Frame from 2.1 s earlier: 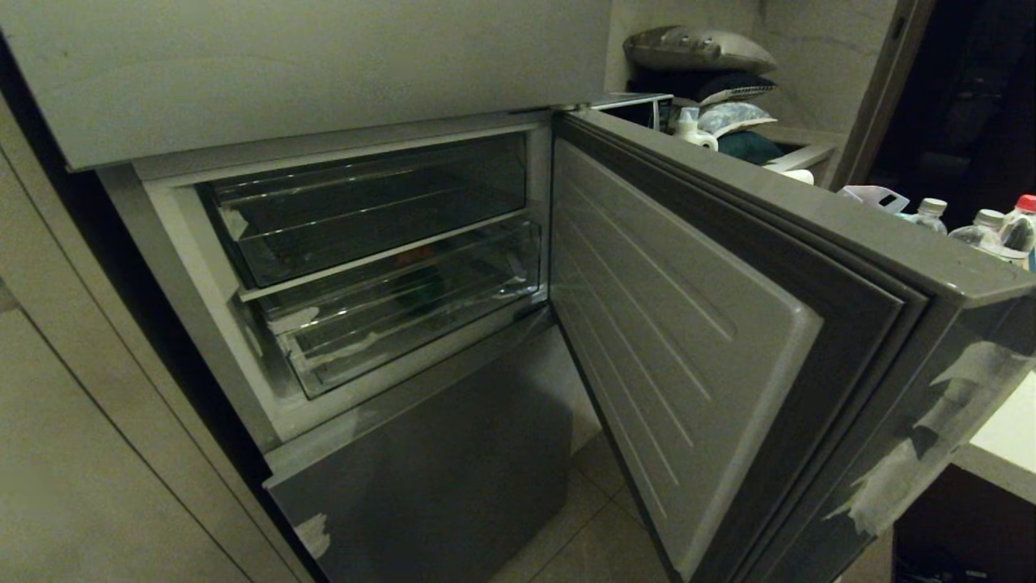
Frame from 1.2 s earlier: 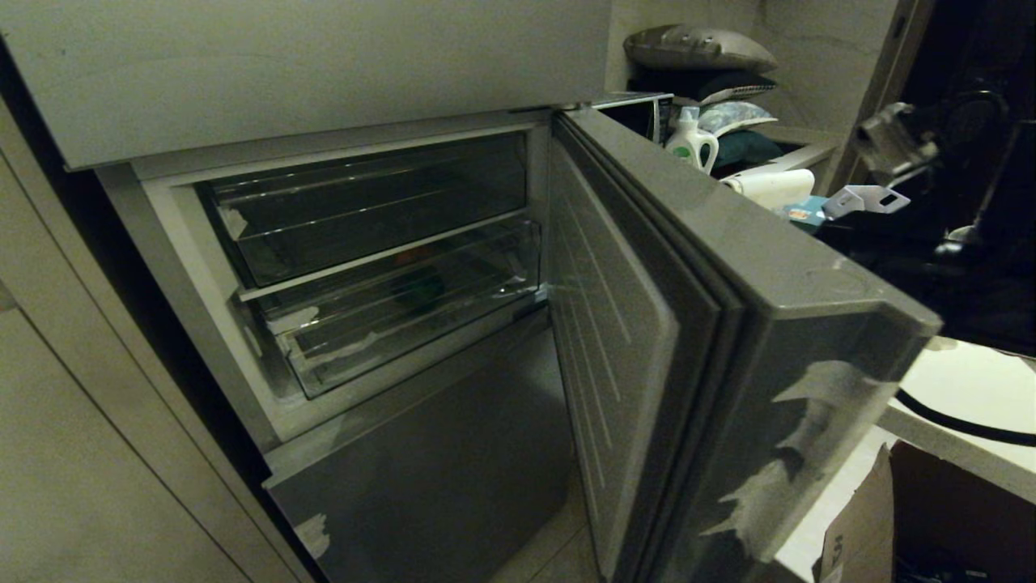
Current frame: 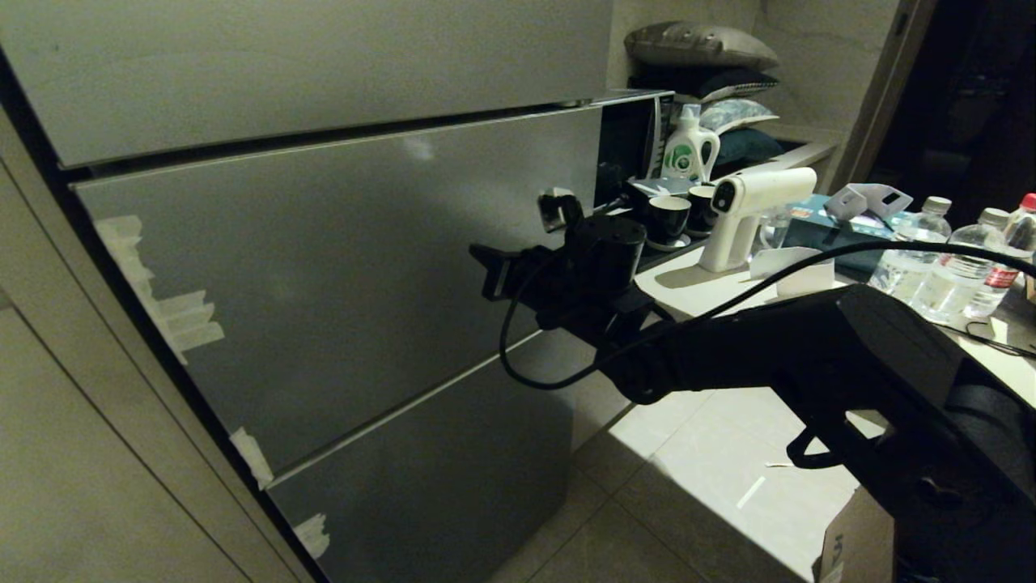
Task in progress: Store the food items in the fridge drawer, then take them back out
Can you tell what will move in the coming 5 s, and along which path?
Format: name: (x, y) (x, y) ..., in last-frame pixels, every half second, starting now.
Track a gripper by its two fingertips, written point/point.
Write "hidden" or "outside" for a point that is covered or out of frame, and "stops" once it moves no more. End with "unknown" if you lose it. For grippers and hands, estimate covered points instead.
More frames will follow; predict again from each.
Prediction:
right gripper: (469, 249)/(477, 246) (571, 230)/(582, 224) (631, 219)/(644, 211) outside outside outside outside outside outside outside outside

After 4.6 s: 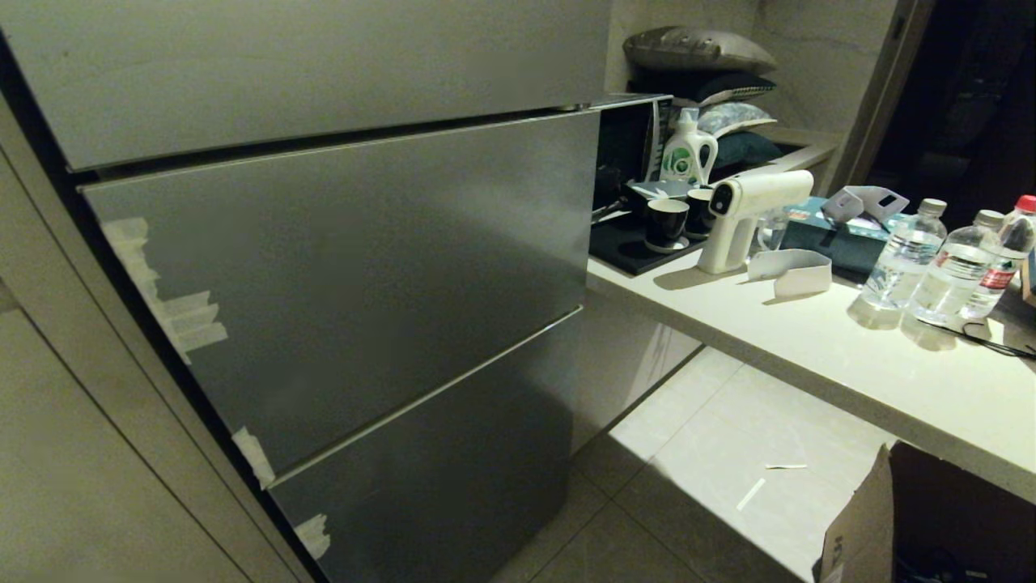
left gripper: outside outside outside outside outside outside outside (99, 303)/(94, 296) (114, 297)/(109, 290) (130, 290)/(125, 282) (137, 293)/(132, 286)

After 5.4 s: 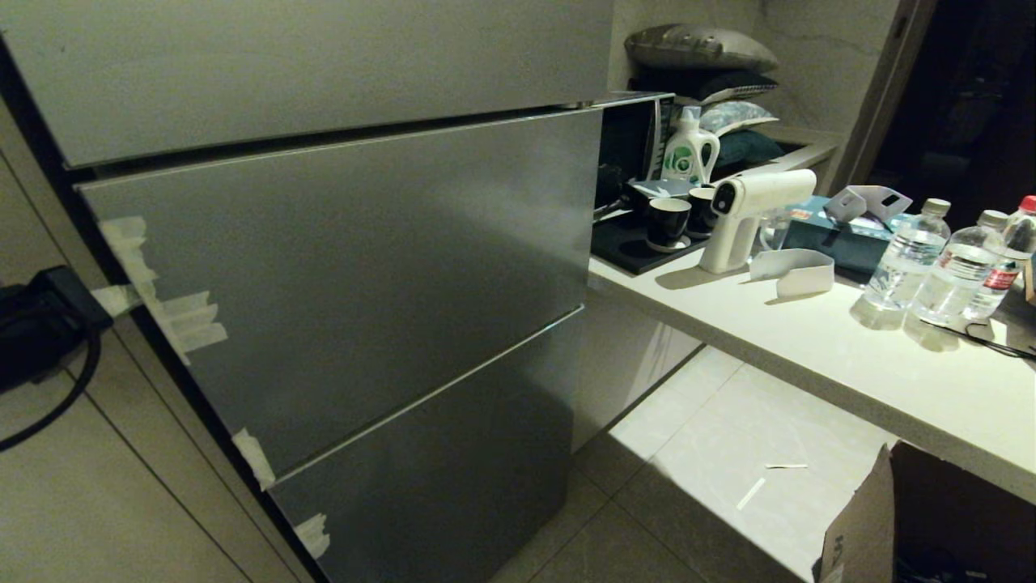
silver fridge door: (356, 269) (361, 278) (369, 290) (395, 312) (562, 345) (681, 318) (801, 291) (803, 282) stops
left gripper: (142, 296)/(138, 290) (152, 311)/(147, 303) (175, 338)/(170, 330) (207, 373)/(202, 363) (160, 475)/(152, 458) outside outside outside outside outside outside

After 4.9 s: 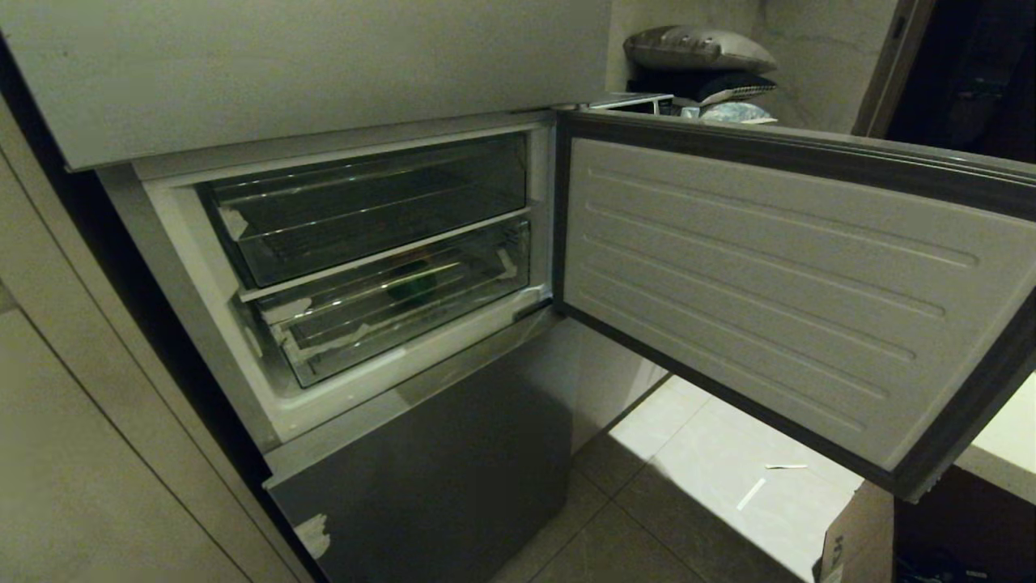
silver fridge door: (805, 275) (815, 278) (919, 305) (1005, 337) hidden hidden hidden hidden hidden hidden hidden
clear plastic fridge drawer: (397, 296) (404, 296) (547, 290) (711, 298) (863, 325) (882, 329) stops
brown bread roll: (408, 258) (416, 258) (541, 253) (688, 259) (833, 283) (851, 287) stops
green vegetable: (411, 285) (420, 283) (547, 278) (694, 286) (841, 310) (860, 314) stops

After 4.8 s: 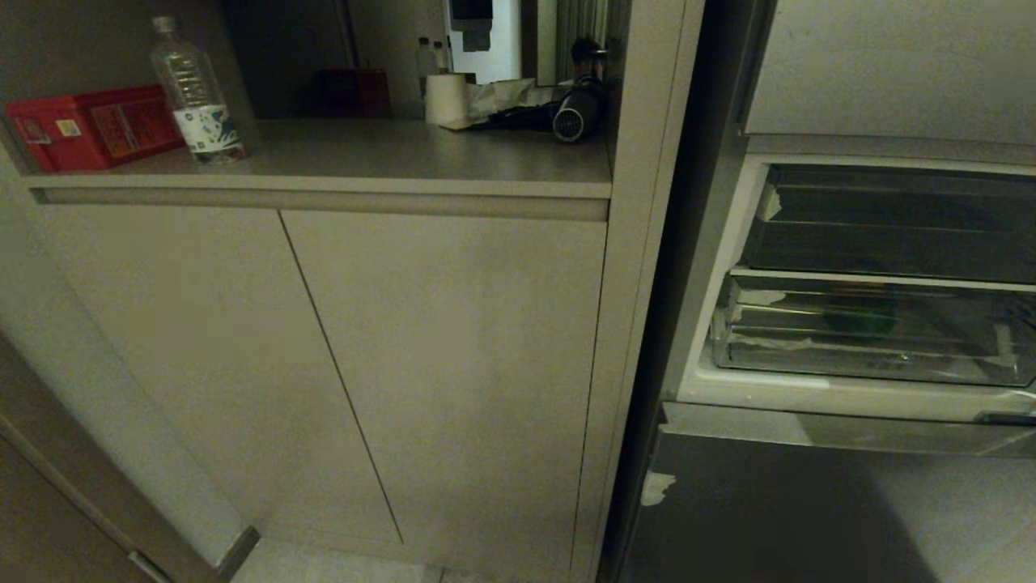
right gripper: outside outside outside (934, 447)/(974, 446) (812, 377)/(868, 375) (768, 348)/(830, 345) (742, 332)/(810, 328) (727, 323)/(799, 318) (724, 314)/(794, 311) (721, 308)/(788, 306) (721, 302)/(777, 304)

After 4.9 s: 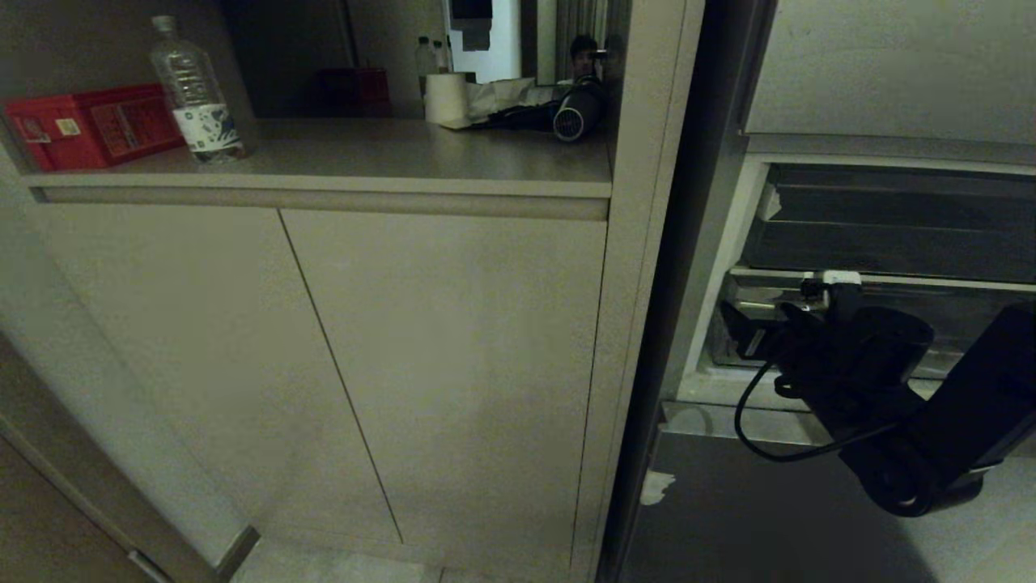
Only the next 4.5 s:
clear plastic fridge drawer: (882, 329) (882, 329) (887, 333) (896, 344) (900, 350) stops
brown bread roll: hidden (851, 287) (861, 289) (881, 301) (890, 309) (890, 309) (890, 309) hidden hidden hidden
right gripper: (720, 301)/(782, 303) (723, 308)/(745, 308) (729, 317)/(744, 317) (737, 351)/(753, 350) (764, 386)/(804, 383) (807, 357)/(872, 358) (819, 289)/(880, 291) (806, 291)/(858, 289) (807, 301)/(854, 291) (814, 316)/(858, 295)

